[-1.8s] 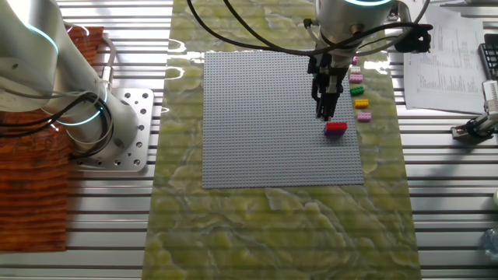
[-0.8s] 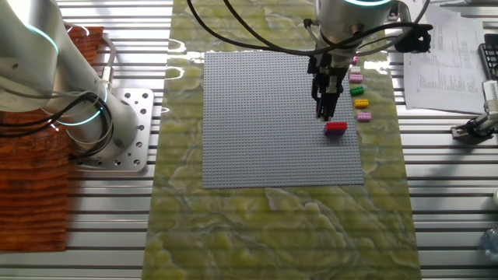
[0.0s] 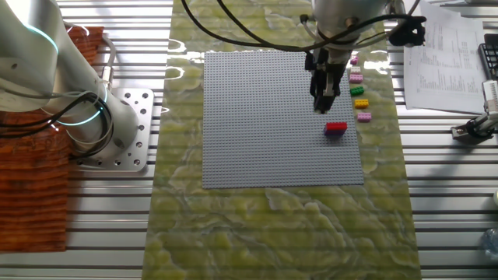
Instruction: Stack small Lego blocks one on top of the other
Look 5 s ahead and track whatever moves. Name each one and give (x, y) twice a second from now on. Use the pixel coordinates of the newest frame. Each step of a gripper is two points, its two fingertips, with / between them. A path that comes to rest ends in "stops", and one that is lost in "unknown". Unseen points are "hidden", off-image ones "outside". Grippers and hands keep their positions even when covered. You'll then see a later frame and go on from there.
gripper: (317, 79)/(319, 110) (318, 91)/(319, 101) (318, 96)/(318, 96) stops

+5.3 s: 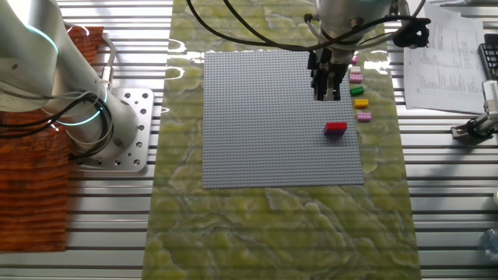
gripper: (318, 96)/(318, 96) (318, 96)/(318, 96) (318, 96)/(318, 96) (319, 95)/(319, 95) (319, 95)/(319, 95) (319, 95)/(319, 95) (319, 95)/(319, 95) (318, 96)/(318, 96) (318, 96)/(318, 96) (327, 102)/(327, 102) (354, 101)/(354, 101)

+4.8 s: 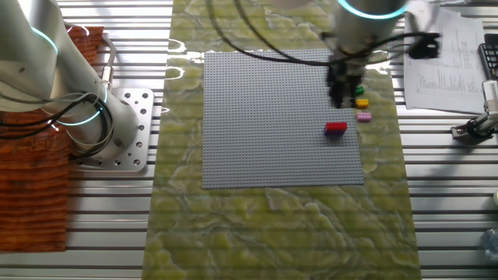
gripper: (338, 103)/(338, 103) (361, 105)/(361, 105) (363, 109)/(363, 109) (365, 106)/(367, 113) (369, 105)/(370, 112) (369, 105)/(370, 111) (368, 105)/(370, 111) (368, 105)/(369, 112) (367, 105)/(368, 112) (364, 108)/(366, 115) (364, 109)/(365, 116)

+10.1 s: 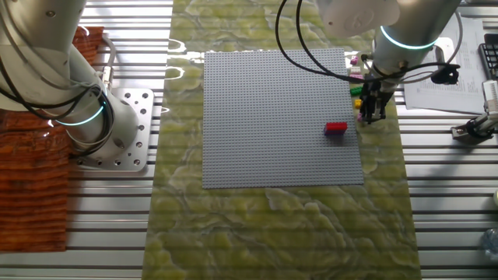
pink Lego brick: (364, 117) (364, 117) (364, 117) (362, 112) (346, 117) (340, 123) (338, 124) stops
gripper: (365, 112)/(365, 119) (365, 112)/(365, 119) (365, 113)/(365, 117) (365, 108)/(366, 112) (344, 112)/(345, 117) (341, 118)/(342, 123) (338, 119)/(340, 124) stops

